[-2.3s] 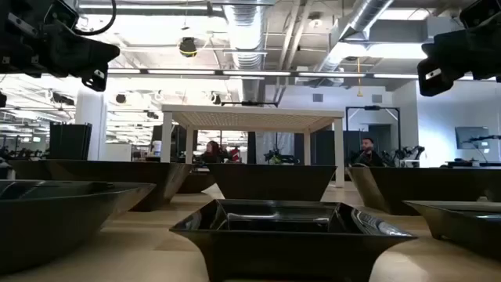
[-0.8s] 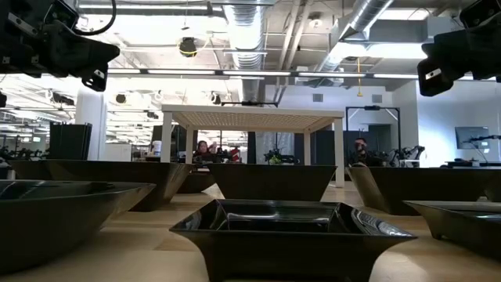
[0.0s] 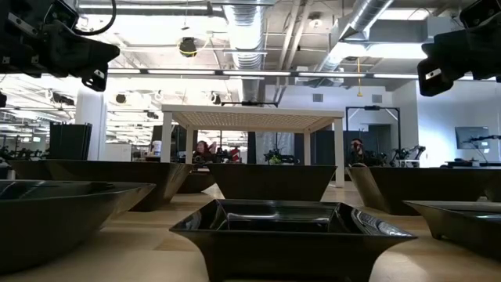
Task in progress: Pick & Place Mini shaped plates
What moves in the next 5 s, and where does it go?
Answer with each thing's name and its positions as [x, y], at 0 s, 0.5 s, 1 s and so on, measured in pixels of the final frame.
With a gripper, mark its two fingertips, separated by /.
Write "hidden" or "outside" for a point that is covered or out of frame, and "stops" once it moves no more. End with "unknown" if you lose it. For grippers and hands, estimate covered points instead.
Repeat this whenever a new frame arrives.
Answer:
black angular mini bowl: [64, 180] [64, 180] [64, 180] [64, 180] [64, 180] [64, 180] [64, 180] [64, 180] [64, 180] [64, 180] [87, 158]
robot's left gripper: [116, 53]/[116, 52] [116, 53]/[115, 52] [116, 53]/[115, 52] [116, 53]/[115, 52] [116, 51]/[116, 51] [117, 33]/[117, 32] outside [155, 41]/[148, 29] [56, 122]/[42, 113] [55, 168]/[42, 169] [48, 179]/[48, 179]
robot's right gripper: [435, 44]/[424, 51] [435, 44]/[424, 51] [435, 44]/[424, 50] [435, 44]/[424, 51] [435, 44]/[424, 51] [435, 44]/[424, 51] [436, 18]/[425, 26] [420, 14]/[406, 25] [392, 1]/[380, 17] [373, 3]/[365, 18] [356, 17]/[349, 30]

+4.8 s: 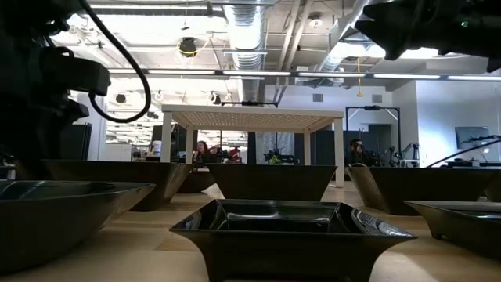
black angular mini bowl: [64, 180] [121, 124] [177, 67] [194, 80] [200, 95] [200, 102] stops
robot's left gripper: [52, 179]/[42, 181] [76, 128]/[76, 128] [177, 44]/[177, 44] [194, 84]/[194, 84] [192, 103]/[192, 103] [201, 98]/[202, 100] [195, 44]/[194, 40] [129, 96]/[113, 87] [118, 165]/[103, 165] [114, 175]/[100, 176] [112, 183]/[111, 183]
robot's right gripper: [362, 11]/[354, 24] [349, 18]/[343, 31] [338, 24]/[332, 38] [332, 36]/[327, 48] [332, 35]/[327, 48] [332, 35]/[327, 47] [332, 34]/[327, 47] [332, 34]/[327, 47] [332, 34]/[327, 47] [332, 32]/[327, 46] [337, 25]/[329, 41]

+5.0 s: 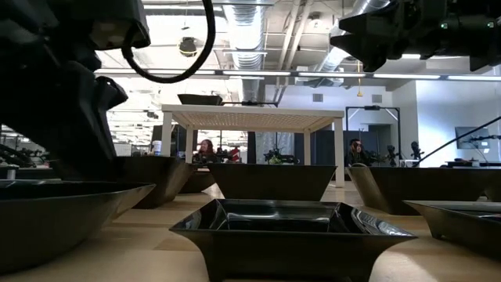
black angular mini bowl: [124, 183] [196, 19] [202, 52] [206, 80] [201, 88] [202, 99] [202, 99] [202, 99] hidden hidden hidden
robot's left gripper: [112, 183]/[111, 183] outside [216, 50]/[217, 50] [207, 79]/[207, 79] [204, 83]/[204, 83] [205, 78]/[207, 79] [206, 44]/[205, 38] [274, 85]/[274, 74] [257, 159]/[254, 147] [259, 165]/[260, 157] [253, 170]/[253, 162]

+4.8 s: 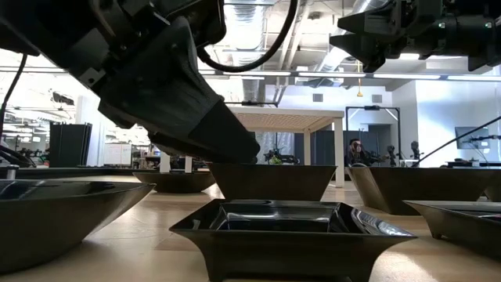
black angular mini bowl: [272, 184] [266, 175] [275, 171] [284, 166] [288, 50] [250, 9] [210, 68] [200, 92] [201, 96] stops
robot's left gripper: [254, 169]/[254, 160] [245, 182]/[243, 177] [248, 180]/[245, 180] [250, 175]/[250, 175] [270, 1]/[270, 0] outside [206, 60]/[206, 60] [195, 86]/[195, 86] [195, 84]/[195, 86] [210, 34]/[211, 32] [200, 35]/[196, 25]

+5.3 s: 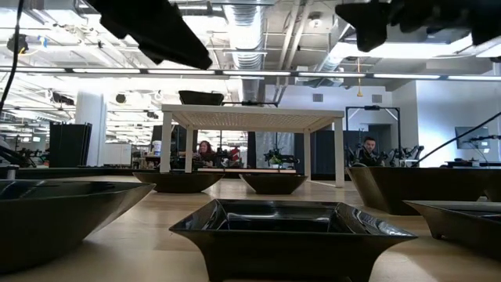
black angular mini bowl: [423, 190] [423, 190] [423, 190] [420, 190] [386, 176] [336, 183] [321, 183] [319, 182] [323, 186] [314, 181] [292, 169]
robot's left gripper: [211, 64]/[207, 57] [218, 48]/[215, 38] [220, 48]/[217, 39] [221, 47]/[218, 37] [235, 21]/[234, 7] [264, 9]/outside [268, 23]/[264, 3] [270, 20]/[267, 0] [272, 23]/[269, 3] [272, 22]/[269, 4] [273, 64]/[272, 42]
robot's right gripper: outside/[336, 9] [381, 83]/[352, 101] [464, 134]/[418, 141] [486, 213]/[439, 201] [427, 179]/[424, 179] [306, 111]/[306, 111] [357, 162]/[342, 162] [354, 152]/[326, 147] [349, 177]/[335, 169] [350, 180]/[347, 178] [324, 155]/[323, 155]

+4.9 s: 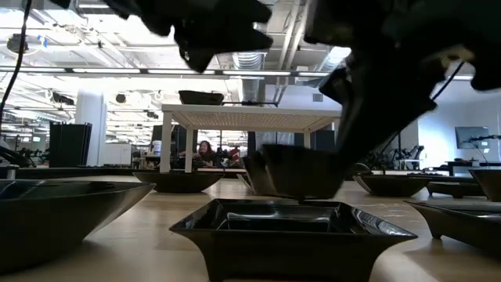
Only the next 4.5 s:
black angular mini bowl: [295, 172] [281, 156] [276, 156] [274, 160] [270, 159] [254, 34] [231, 41] [206, 81] [201, 87] [202, 94]
robot's left gripper: [273, 44]/[271, 19] [293, 106]/[298, 91] [283, 127]/[286, 117] [274, 138]/[274, 136] [265, 135]/[265, 135] outside [210, 40]/[210, 40] [200, 79]/[200, 79] [200, 81]/[200, 81] [221, 52]/[223, 51]
robot's right gripper: [333, 166]/[333, 165] [315, 144]/[315, 144] [312, 141]/[312, 141] [301, 133]/[300, 133] [299, 112]/[290, 111] outside [388, 14]/[380, 21] [382, 29]/[373, 34] [368, 27]/[361, 34] [355, 25]/[350, 32]

